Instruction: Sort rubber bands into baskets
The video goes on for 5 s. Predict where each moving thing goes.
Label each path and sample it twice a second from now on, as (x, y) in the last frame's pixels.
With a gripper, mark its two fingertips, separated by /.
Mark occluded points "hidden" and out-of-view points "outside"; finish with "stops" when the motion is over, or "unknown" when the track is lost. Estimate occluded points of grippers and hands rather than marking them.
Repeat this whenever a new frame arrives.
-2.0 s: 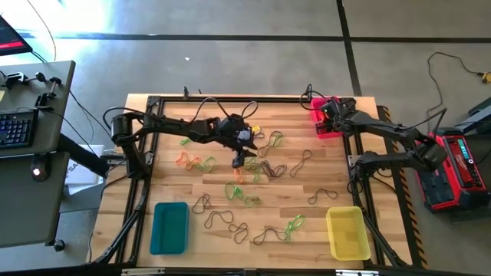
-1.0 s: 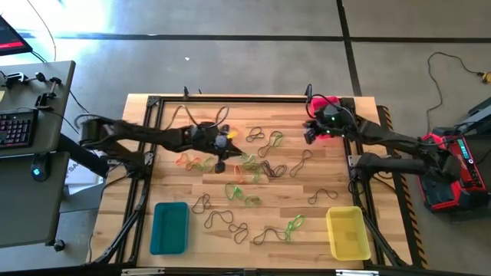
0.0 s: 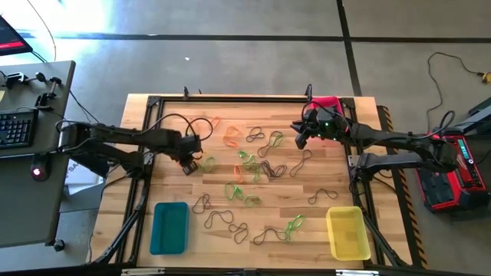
orange rubber band: hidden hidden hidden hidden hidden (235, 148) (237, 149) (239, 149) (277, 127) hidden hidden
robot's left gripper: (186, 155)/(189, 159) (182, 157)/(186, 162) (185, 158)/(185, 159) (203, 150)/(203, 150) (227, 149)/(227, 149) (237, 154)/(237, 154) (238, 157)/(238, 157) (239, 147)/(239, 150) (239, 146)/(240, 153) stops
robot's right gripper: (290, 126)/(292, 124) (290, 126)/(292, 124) (290, 126)/(292, 124) (284, 134)/(286, 132) (257, 154)/(258, 146) (241, 152)/(243, 144) (237, 151)/(239, 146) (242, 145)/(242, 145) (275, 121)/(275, 121) (326, 107)/(326, 107) (334, 119)/(334, 119)

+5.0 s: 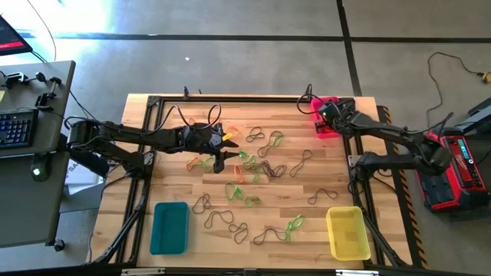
orange rubber band: (193, 163) (193, 163) (193, 163) hidden hidden hidden hidden hidden hidden (225, 146) (234, 144)
robot's left gripper: (239, 147)/(239, 154) (238, 146)/(238, 153) (217, 157)/(217, 162) (196, 159)/(197, 164) (197, 157)/(198, 164) (196, 159)/(197, 163) (196, 158)/(196, 159) (191, 150)/(191, 150) (192, 140)/(192, 141) (219, 144)/(219, 144) (241, 142)/(241, 143)
robot's right gripper: (334, 119)/(334, 119) (329, 122)/(333, 122) (314, 120)/(320, 117) (292, 128)/(296, 125) (292, 129)/(296, 126) (292, 128)/(296, 125) (292, 128)/(296, 125) (291, 130)/(295, 126) (281, 141)/(284, 136) (266, 152)/(268, 147) (271, 146)/(271, 146)

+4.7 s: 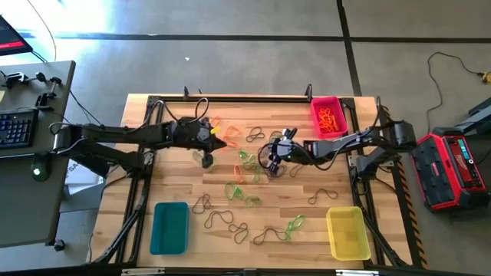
orange rubber band: (225, 146) (240, 143) (244, 141) (251, 140) (255, 141) (258, 143) (258, 145) (258, 147) (259, 148) hidden hidden
robot's left gripper: (227, 144)/(227, 145) (245, 142)/(245, 142) (246, 139)/(246, 140) (252, 137)/(252, 137) (258, 138)/(258, 138) (260, 142)/(260, 142) (260, 145)/(260, 145) (260, 148)/(260, 148) (260, 148)/(260, 149) (259, 139)/(260, 146) (257, 138)/(258, 147)
robot's right gripper: (264, 150)/(266, 146) (273, 147)/(273, 147) (272, 149)/(272, 149) (270, 150)/(270, 150) (271, 149)/(271, 149) (268, 148)/(271, 143) (258, 152)/(261, 144) (254, 154)/(256, 149) (256, 149)/(256, 149) (265, 136)/(265, 135) (312, 112)/(312, 112)

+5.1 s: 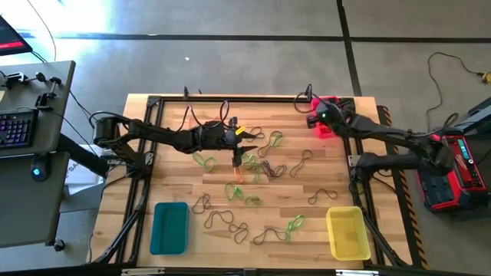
orange rubber band: hidden hidden (230, 142) (230, 142) hidden hidden hidden (259, 140) (259, 140) (256, 142) (280, 127)
robot's left gripper: (256, 137)/(257, 146) (247, 137)/(249, 145) (231, 139)/(233, 146) (231, 138)/(233, 145) (233, 140)/(234, 147) (235, 140)/(235, 141) (248, 138)/(248, 138) (260, 138)/(260, 138) (260, 138)/(260, 138) (259, 138)/(259, 141) (255, 131)/(255, 138)
robot's right gripper: (322, 110)/(322, 110) (329, 116)/(329, 115) (325, 118)/(332, 115) (315, 120)/(321, 116) (310, 115)/(316, 111) (297, 125)/(298, 124) (277, 144)/(278, 143) (260, 148)/(263, 140) (249, 149)/(252, 141) (252, 143)/(252, 143) (271, 132)/(271, 132)

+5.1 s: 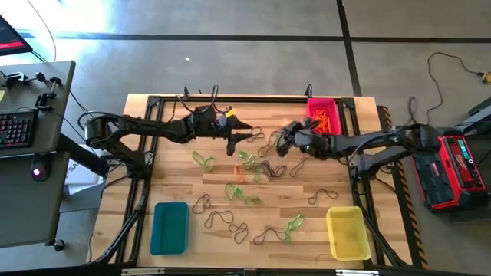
orange rubber band: (286, 123) hidden hidden hidden hidden (320, 118) stops
robot's left gripper: (252, 128)/(253, 134) (233, 120)/(235, 126) (228, 118)/(230, 124) (223, 116)/(226, 122) (223, 116)/(226, 121) (220, 120)/(221, 123) (219, 121)/(221, 127) (214, 120)/(218, 125) (214, 123)/(216, 126) (217, 129)/(217, 129) (228, 137)/(228, 137)
robot's right gripper: (279, 128)/(279, 128) (316, 119)/(316, 119) (326, 120)/(327, 120) (323, 117)/(328, 115) (304, 124)/(308, 122) (284, 137)/(284, 136) (285, 143)/(285, 143) (285, 143)/(285, 143) (285, 143)/(285, 143) (284, 146)/(284, 146) (281, 154)/(283, 149)

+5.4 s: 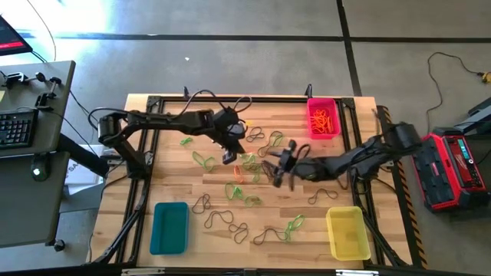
robot's left gripper: (244, 152)/(244, 152) (247, 160)/(247, 160) (249, 154)/(249, 157) (254, 149)/(254, 156) (255, 149)/(255, 156) (254, 147)/(254, 153) (252, 140)/(252, 146) (251, 141)/(251, 147) (249, 140)/(250, 146) (237, 128)/(239, 135) (220, 123)/(220, 124)
robot's right gripper: (263, 160)/(266, 154) (252, 156)/(254, 151) (254, 154)/(254, 154) (287, 140)/(287, 140) (332, 124)/(332, 124) (343, 116)/(343, 116) (339, 117)/(339, 117) (330, 114)/(330, 114) (324, 116)/(330, 116) (321, 117)/(324, 117) (307, 121)/(308, 121)

